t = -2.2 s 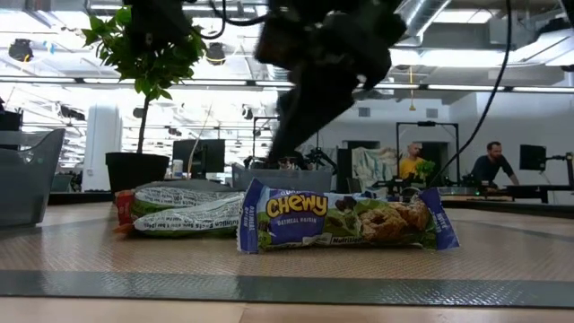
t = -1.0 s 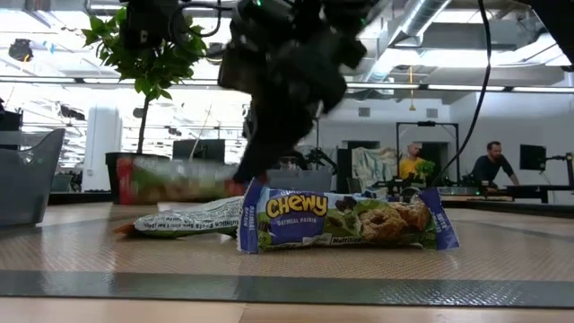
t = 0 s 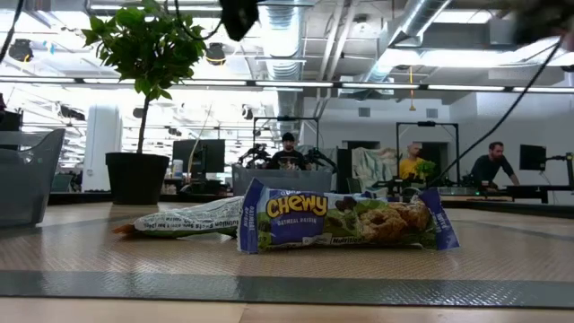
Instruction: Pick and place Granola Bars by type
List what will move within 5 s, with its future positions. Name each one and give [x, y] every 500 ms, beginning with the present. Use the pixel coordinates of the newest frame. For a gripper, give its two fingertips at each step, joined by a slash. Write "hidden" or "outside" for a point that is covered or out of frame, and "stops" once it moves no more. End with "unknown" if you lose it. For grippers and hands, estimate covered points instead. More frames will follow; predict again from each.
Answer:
green and white granola bar: [194, 219] [194, 219] [194, 219] [194, 219] [194, 219] [194, 219] [194, 220] [194, 219] [216, 182] [255, 109] hidden
robot's left gripper: outside outside [288, 17]/[286, 5] [220, 81]/[215, 68] [222, 103]/[215, 80] [209, 102]/[197, 74] [234, 173]/[228, 157] [231, 232]/[227, 226] [237, 199]/[237, 198] [264, 109]/[265, 109] [265, 113]/[267, 112]
robot's right gripper: outside outside outside [404, 52]/[405, 78] [399, 48]/[398, 73] [403, 48]/[400, 71] [412, 47]/[405, 70] [414, 44]/[406, 68] [410, 36]/[399, 61] [353, 42]/[355, 56] [344, 56]/[351, 61]

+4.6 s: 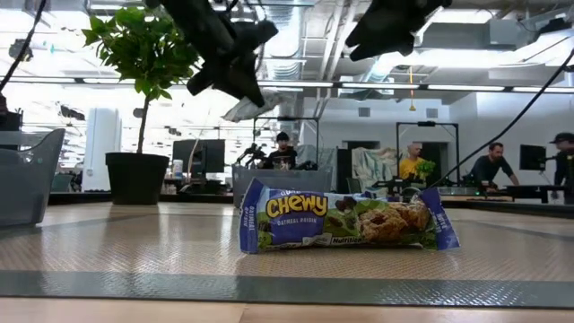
robot's left gripper: [260, 107]/[262, 106] [270, 116]/[271, 116] [272, 133]/[278, 131] [292, 99]/[297, 91] [290, 123]/[289, 118] [306, 174]/[301, 173] [304, 208]/[298, 210] [292, 202]/[292, 202] [214, 54]/[214, 54] outside outside
robot's right gripper: [349, 45]/[352, 57] [344, 57]/[352, 62] [347, 62]/[354, 66] [344, 57]/[349, 64] [378, 48]/[375, 60] [466, 25]/[448, 48] [477, 28]/[457, 50] [476, 29]/[455, 51] [458, 35]/[440, 54] [406, 15]/[390, 31] [390, 17]/[378, 31]

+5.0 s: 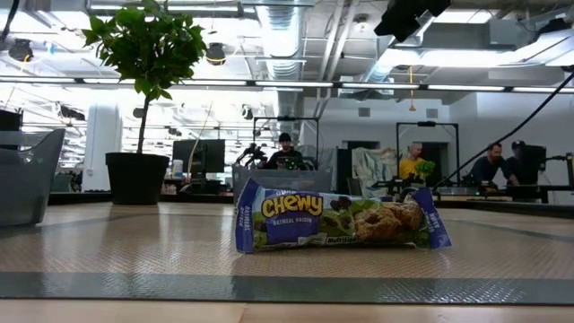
blue granola bar: hidden hidden hidden hidden hidden hidden [312, 192] [255, 97] [139, 26] [18, 63] hidden
robot's left gripper: outside outside [251, 94]/[257, 80] [281, 185]/[286, 177] [298, 195]/[306, 185] [293, 218]/[299, 213] [288, 206]/[288, 205] [227, 100]/[227, 100] outside outside outside
robot's right gripper: [390, 17]/[378, 31] [397, 23]/[384, 37] [436, 24]/[415, 42] outside/[436, 22] outside/[437, 22] outside/[436, 23] outside/[434, 26] [445, 2]/[421, 25] outside/[391, 16] outside/[384, 14] outside/[385, 5]

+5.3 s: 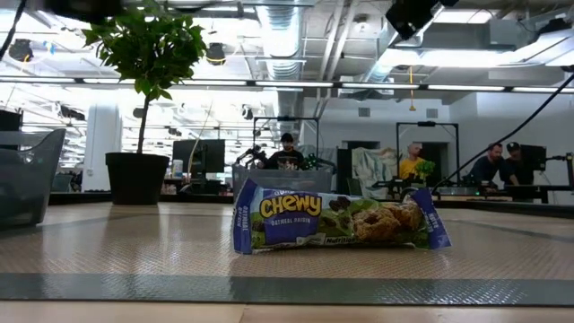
purple Chewy oatmeal raisin bar: [338, 219] [338, 219] [338, 219] [336, 219] [322, 201] [307, 136] hidden hidden hidden hidden hidden
robot's left gripper: [114, 17]/outside [260, 100]/[267, 78] [322, 155]/[329, 143] [329, 187]/[338, 179] [302, 244]/[306, 246] [263, 134]/[264, 134] [125, 37]/[125, 36] outside outside outside outside
robot's right gripper: outside/[394, 15] [436, 13]/[417, 35] [432, 21]/[418, 43] [429, 26]/[416, 47] [426, 27]/[414, 48] [409, 9]/[397, 32] outside/[389, 10] outside/[389, 11] outside/[388, 11] outside outside

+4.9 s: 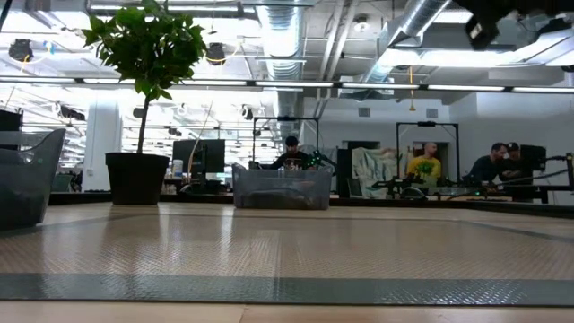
robot's left gripper: outside outside outside outside outside outside outside outside [1, 29]/outside [62, 58]/[10, 27] [102, 77]/[69, 57]
robot's right gripper: outside outside/[470, 3] [478, 15]/[458, 35] [457, 61]/[446, 75] [458, 71]/[446, 86] stops

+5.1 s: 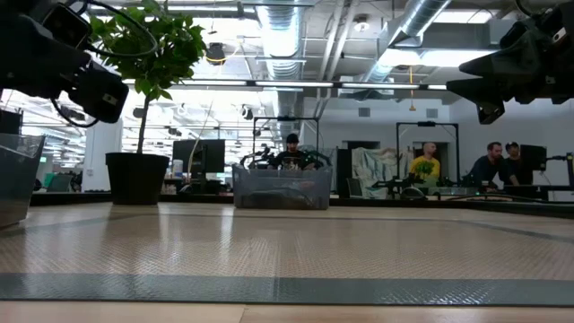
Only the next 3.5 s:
robot's left gripper: [113, 80]/[83, 62] [138, 82]/[118, 65] [147, 93]/[132, 81] [147, 100]/[133, 88] [146, 73]/[131, 59] [146, 78]/[132, 64] stops

